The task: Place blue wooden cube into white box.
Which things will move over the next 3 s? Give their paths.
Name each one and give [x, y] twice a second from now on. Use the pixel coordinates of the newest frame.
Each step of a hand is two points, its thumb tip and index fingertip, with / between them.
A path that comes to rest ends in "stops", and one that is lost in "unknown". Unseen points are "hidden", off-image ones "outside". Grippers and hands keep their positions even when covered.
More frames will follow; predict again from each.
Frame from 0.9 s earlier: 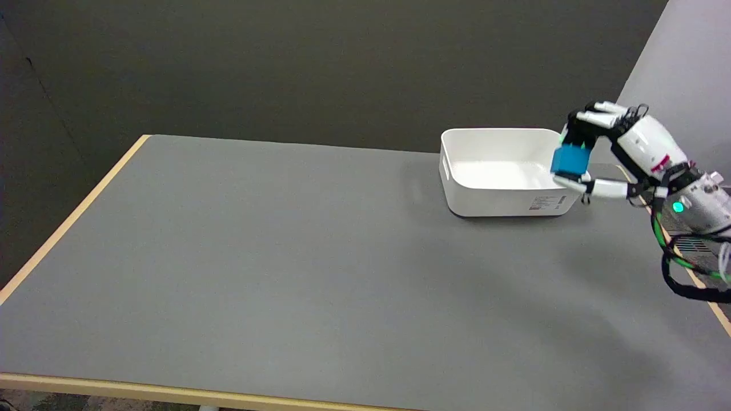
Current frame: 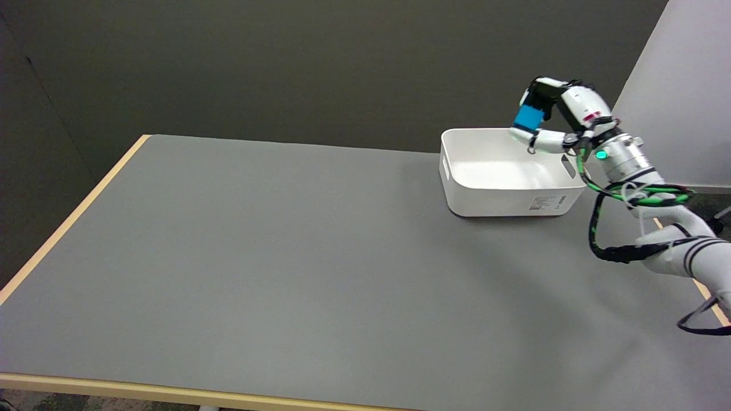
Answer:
blue wooden cube: [529, 119] [505, 144] [499, 179] [509, 172] stops
white robot hand: [512, 130]/[523, 105] [491, 155]/[501, 132] [491, 164]/[489, 135] [499, 179]/[508, 132] [523, 137]/[535, 107] [574, 111]/[578, 86] [579, 122]/[598, 99]

